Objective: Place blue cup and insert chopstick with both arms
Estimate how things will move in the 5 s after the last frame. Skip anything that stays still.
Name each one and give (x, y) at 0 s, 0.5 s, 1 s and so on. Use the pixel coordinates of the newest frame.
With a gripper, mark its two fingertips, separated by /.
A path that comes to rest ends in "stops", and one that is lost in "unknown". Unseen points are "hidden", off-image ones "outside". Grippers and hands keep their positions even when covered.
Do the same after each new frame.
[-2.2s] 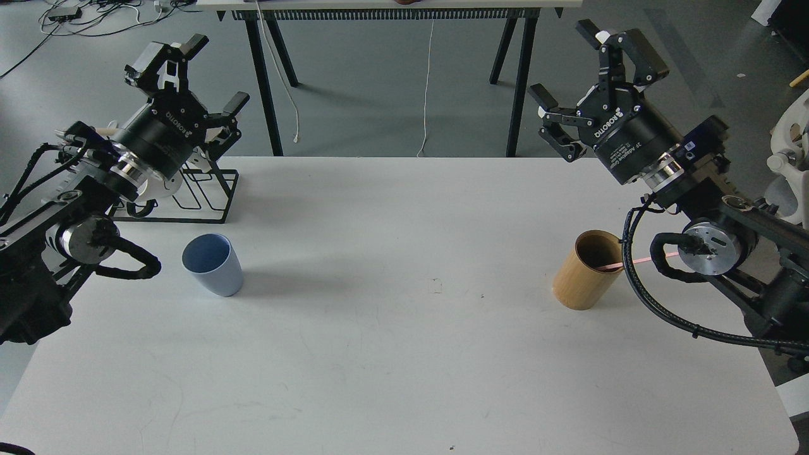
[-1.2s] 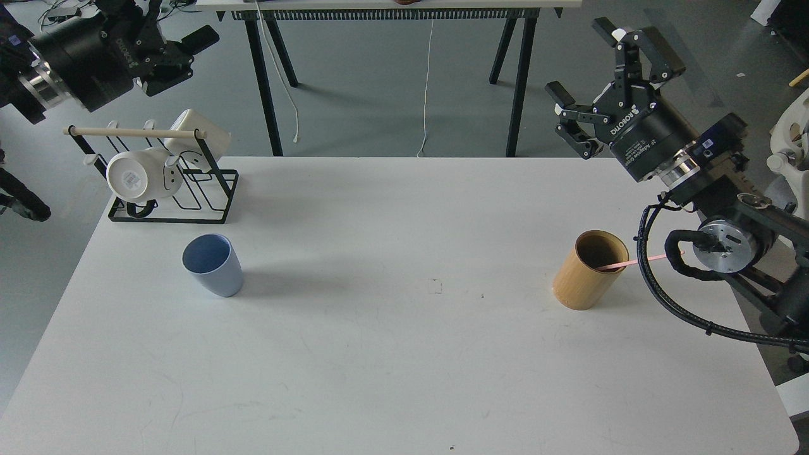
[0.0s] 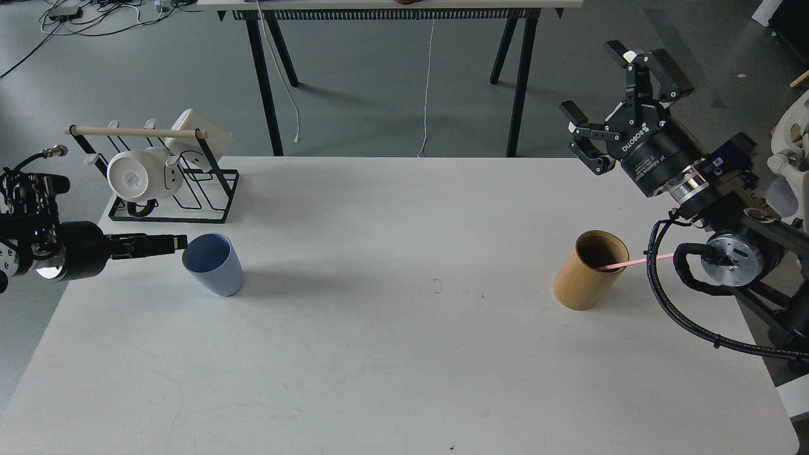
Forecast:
blue cup: (212, 264) (212, 264) (213, 262) (213, 259) (278, 241) (349, 220) (401, 238) (420, 253) (427, 259) stops
robot's left gripper: (182, 239)/(140, 238) (192, 243)/(158, 242) (192, 240)/(179, 240) (187, 238)/(183, 238) (191, 240)/(190, 240) (291, 180)/(290, 180) (382, 206)/(381, 205) (414, 222)/(413, 222) (415, 230)/(409, 226) (419, 222)/(388, 204) (332, 121)/(325, 157)
robot's right gripper: (608, 37)/(567, 93) (609, 44)/(568, 99) (615, 49)/(574, 103) (617, 50)/(576, 104) (619, 62)/(579, 114) (720, 3)/(663, 58) outside/(687, 56) (740, 12)/(684, 66) (740, 13)/(684, 67) (736, 14)/(681, 68) (729, 11)/(716, 57)

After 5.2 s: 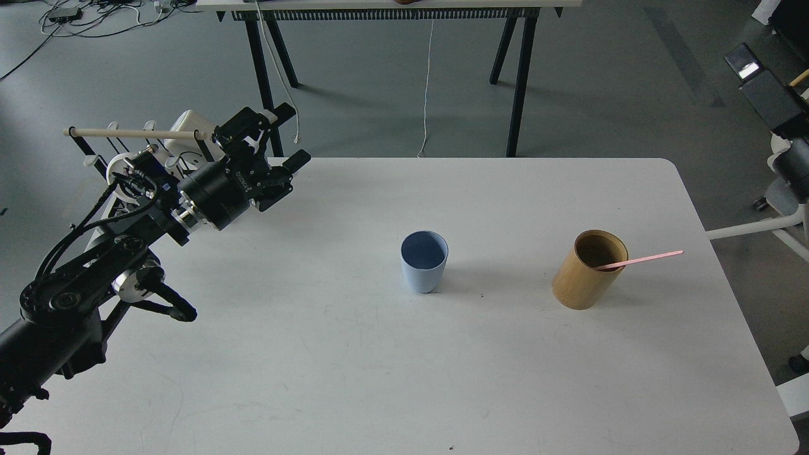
pink chopstick: (628, 263) (628, 263) (628, 263) (628, 263) (628, 263) (629, 261) (630, 252) (654, 209) (608, 172) (500, 168) (465, 202)
robot's left gripper: (292, 108)/(304, 150) (248, 79)/(278, 125) (250, 89)/(278, 134) (249, 96)/(277, 141) (252, 102)/(280, 146) (254, 108)/(281, 151) (252, 112)/(279, 155) (257, 117)/(284, 159) (260, 121)/(287, 163) (272, 128)/(298, 170) (271, 128)/(297, 170)
robot's right gripper: (737, 43)/(761, 60) (691, 171)/(722, 177) (665, 232)/(690, 241) (653, 245)/(674, 250) (637, 243)/(653, 243) (634, 243)/(641, 243) (639, 232)/(639, 232) (669, 192)/(669, 192) (673, 93)/(673, 93) (506, 142)/(506, 141) (470, 170)/(471, 169)

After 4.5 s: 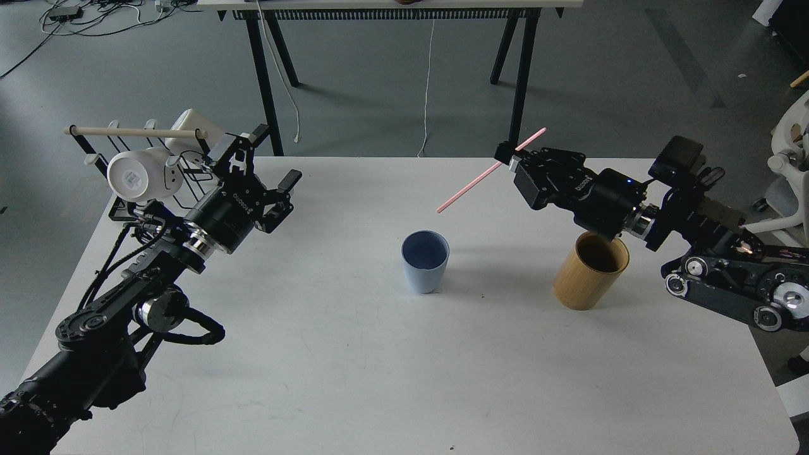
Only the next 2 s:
pink chopstick: (490, 171) (462, 205) (448, 244) (445, 258) (445, 258)
robot's left gripper: (272, 128)/(298, 170) (271, 128)/(297, 170) (269, 126)/(295, 168) (271, 126)/(297, 168) (263, 96)/(293, 139)
robot's right gripper: (498, 142)/(498, 141) (471, 173)/(471, 173) (433, 219)/(462, 191) (443, 177)/(474, 153) outside/(535, 45)

